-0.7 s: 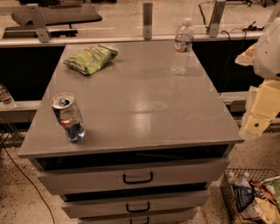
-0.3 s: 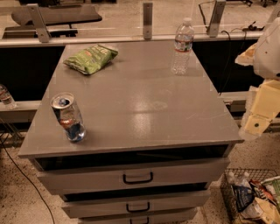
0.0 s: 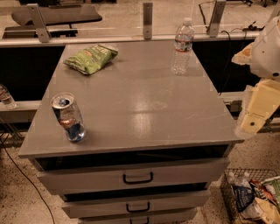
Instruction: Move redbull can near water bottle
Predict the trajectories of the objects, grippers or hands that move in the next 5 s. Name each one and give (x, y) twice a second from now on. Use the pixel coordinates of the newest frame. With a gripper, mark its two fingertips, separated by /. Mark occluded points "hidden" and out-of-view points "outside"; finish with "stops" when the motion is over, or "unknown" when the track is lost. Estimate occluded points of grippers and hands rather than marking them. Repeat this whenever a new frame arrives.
blue and silver Red Bull can: (69, 117) (69, 117) (69, 117) (69, 117) (69, 117) (69, 117) (69, 117) (94, 99) (119, 81) (129, 75) (157, 58)
robot gripper: (242, 134)/(233, 60) (197, 137)/(184, 73) (155, 143)/(141, 83) (119, 149)/(107, 91) (93, 153)/(82, 95) (77, 146)/(74, 96) (63, 131)/(70, 101) (89, 109)/(95, 85) (115, 86)/(121, 69) (125, 81)/(131, 63) (152, 64)/(158, 47)

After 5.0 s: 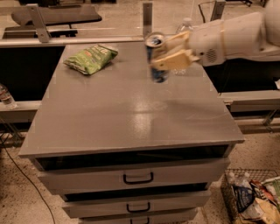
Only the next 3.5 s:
blue and silver Red Bull can: (157, 58) (182, 52) (206, 46) (212, 45) (212, 50) (209, 55) (205, 57) (203, 58)
robot gripper: (152, 64)/(158, 47) (176, 58)/(183, 42) (199, 51)/(207, 38) (206, 50)/(213, 38) (206, 53)/(213, 43) (202, 58)/(210, 47) (196, 64)/(205, 48) (192, 68)/(202, 49)

